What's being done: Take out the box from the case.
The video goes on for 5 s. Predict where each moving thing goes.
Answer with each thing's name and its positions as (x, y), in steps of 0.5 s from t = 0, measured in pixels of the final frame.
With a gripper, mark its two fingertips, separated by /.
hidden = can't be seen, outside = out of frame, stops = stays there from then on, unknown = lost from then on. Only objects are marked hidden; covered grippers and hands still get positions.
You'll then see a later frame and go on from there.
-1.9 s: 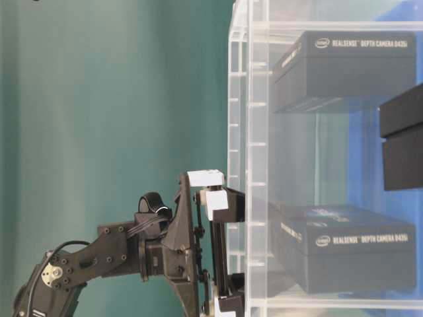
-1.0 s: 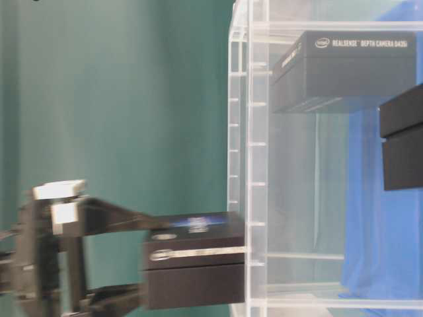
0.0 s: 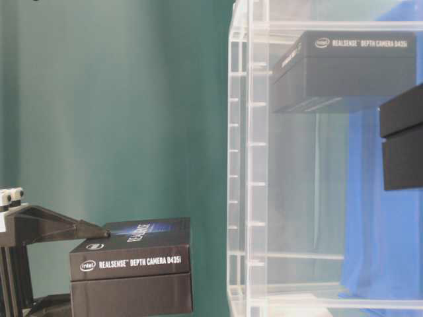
black RealSense camera box: (137, 266) (137, 267) (138, 268) (134, 269) (115, 296) (112, 311) (162, 313) hidden hidden hidden hidden
robot's left gripper: (111, 291)/(103, 229) (111, 291)/(104, 229) (111, 292)/(104, 230) (107, 296)/(99, 230) outside/(60, 257) outside outside outside outside outside outside

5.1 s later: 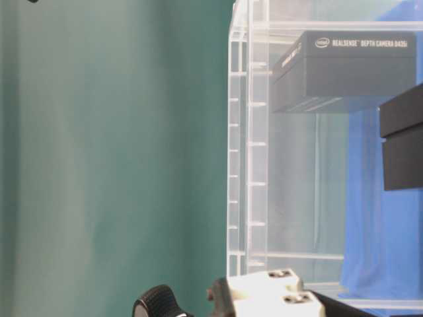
robot's right gripper: outside outside outside outside outside outside outside outside outside (179, 73)/outside (179, 121)/(191, 47)

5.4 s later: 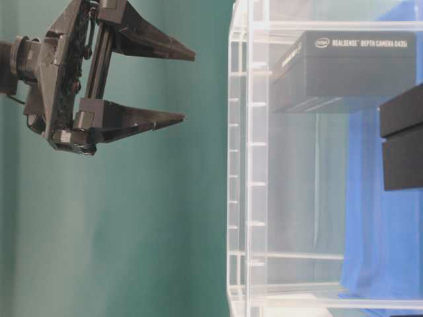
black RealSense camera box: (342, 73) (342, 73) (342, 73) (342, 73) (342, 73) (342, 73) (341, 74) (341, 75) (341, 76) (329, 72) (278, 66)
robot's right gripper: (178, 126)/(190, 52) (178, 126)/(190, 52) (178, 126)/(190, 52) (181, 125)/(192, 50) (216, 117)/(225, 42) (248, 118)/(260, 45) (278, 127)/(289, 55) (294, 130)/(303, 58) (300, 108)/(304, 54) (294, 108)/(297, 54) (234, 105)/(236, 50)

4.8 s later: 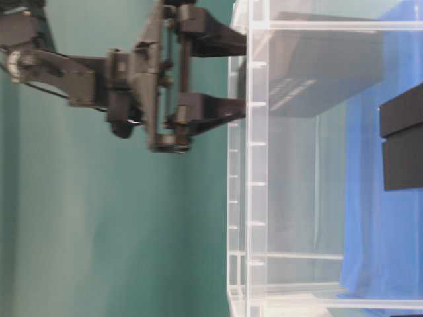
black RealSense camera box: (309, 67) (228, 65) (187, 59) (158, 57) (158, 57) (158, 57) (159, 57) (159, 57) (154, 55) (122, 25) (126, 16)
robot's right gripper: (265, 105)/(266, 50) (186, 100)/(190, 45) (145, 94)/(149, 39) (115, 91)/(119, 35) (115, 91)/(119, 35) (116, 91)/(120, 35) (116, 91)/(119, 35) (116, 90)/(119, 35) (111, 92)/(115, 34) (78, 59)/outside outside

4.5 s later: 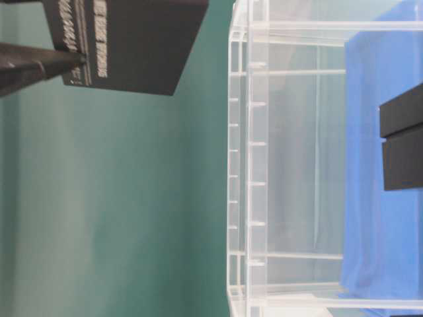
black RealSense camera box: (122, 25) (126, 16) (130, 7) (198, 4) (284, 3) (370, 2) (404, 9) (415, 15) stops
robot's right gripper: (78, 59)/outside outside outside outside outside outside outside outside outside outside outside

